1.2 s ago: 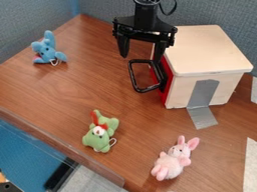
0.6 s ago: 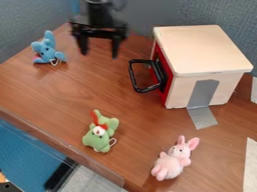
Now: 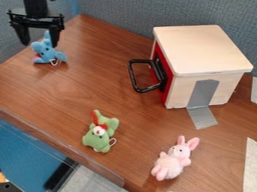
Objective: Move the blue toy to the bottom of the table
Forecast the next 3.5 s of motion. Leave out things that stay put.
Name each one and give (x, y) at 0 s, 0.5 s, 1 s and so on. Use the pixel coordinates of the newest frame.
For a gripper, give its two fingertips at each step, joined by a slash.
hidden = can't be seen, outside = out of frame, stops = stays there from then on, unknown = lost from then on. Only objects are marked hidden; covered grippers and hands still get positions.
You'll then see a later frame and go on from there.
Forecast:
blue plush elephant: (48, 50) (48, 50) (50, 50) (51, 50) (53, 49) (58, 53) (70, 85) (66, 99)
black robot gripper: (26, 45)/(54, 47) (16, 39)/(44, 42) (22, 45)/(48, 48) (36, 50)/(52, 52) (45, 49)/(55, 50) (51, 53)/(59, 54) (63, 84)/(70, 85) (56, 90)/(72, 91)

